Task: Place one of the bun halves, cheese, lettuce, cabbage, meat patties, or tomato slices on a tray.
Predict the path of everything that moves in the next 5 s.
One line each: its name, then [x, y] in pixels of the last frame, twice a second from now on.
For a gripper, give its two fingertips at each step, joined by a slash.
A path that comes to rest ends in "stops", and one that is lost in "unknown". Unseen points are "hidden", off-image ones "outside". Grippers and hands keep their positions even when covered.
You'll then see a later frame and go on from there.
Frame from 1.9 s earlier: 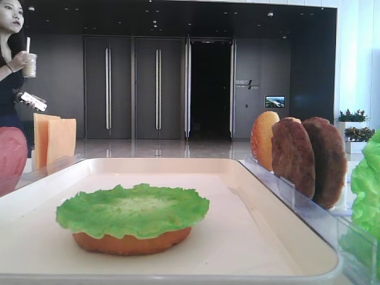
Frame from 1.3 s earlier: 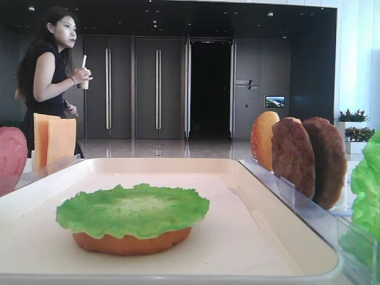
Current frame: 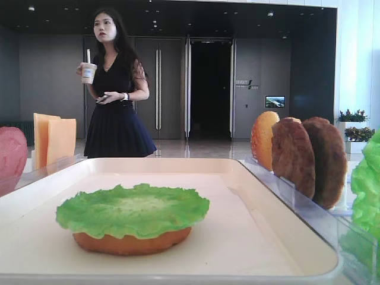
black robot gripper: outside outside outside outside outside outside outside outside [5, 71]/[0, 71] [39, 97]/[0, 97] [56, 119]/[0, 119]

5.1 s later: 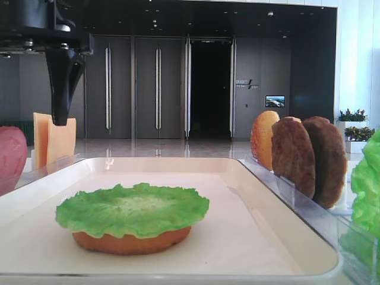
red tomato slice: [6, 163] [6, 163] [6, 163] [6, 163] [6, 163] [6, 163] [8, 163] [7, 162] [18, 123] [15, 93] [3, 76]
black robot gripper: [59, 124]/[0, 124] [63, 126]/[0, 126] [63, 126]/[0, 126] [64, 143]/[0, 143] [55, 148]/[0, 147] [43, 148]/[0, 147] [28, 148]/[4, 146] [13, 145]/[1, 143] [23, 102]/[8, 100] outside outside

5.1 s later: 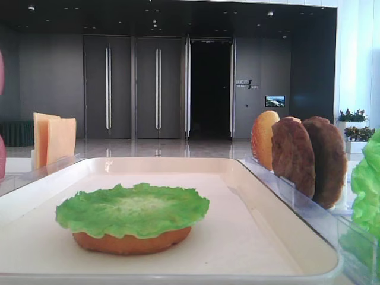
red tomato slice: [1, 74] hidden [12, 106] [39, 90] [72, 66] [86, 59] [105, 69] [121, 96] [120, 119] [123, 116] [130, 111]
black robot gripper: outside outside [0, 68]/[0, 77] [30, 56]/[12, 66] [61, 37]/[35, 51] [72, 32]/[52, 50] [89, 44]/[71, 63] [104, 72]/[88, 90] [104, 94]/[86, 113] [106, 90]/[89, 110] [112, 86]/[97, 105]

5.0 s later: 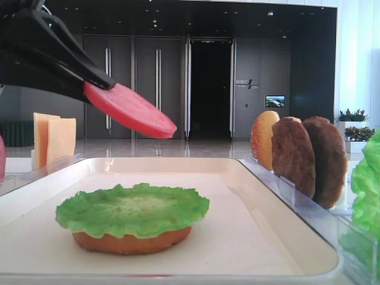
red tomato slice: [129, 110] [138, 129] [143, 146] [141, 156] [140, 162] [140, 165] [138, 174] [135, 178] [132, 182] [130, 188] [128, 193]
black robot gripper: [112, 84]/[96, 104] [120, 103]/[103, 122] [126, 120]/[108, 138] [125, 131]/[107, 149] [124, 137]/[107, 155] [124, 139]/[107, 158] [124, 147]/[106, 168] [128, 144]/[101, 175] [132, 140]/[96, 183] [134, 140]/[88, 193] [131, 137]/[79, 194]

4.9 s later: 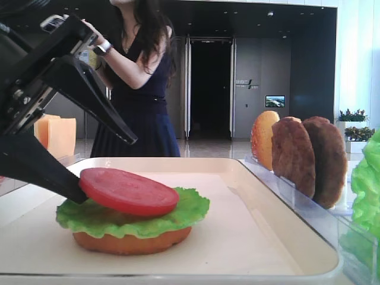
red tomato slice: [128, 191] [126, 202] stops
black robot gripper: [134, 140]/[83, 198] [113, 120]/[59, 172] [60, 96]/[3, 135] outside outside outside outside outside outside outside outside

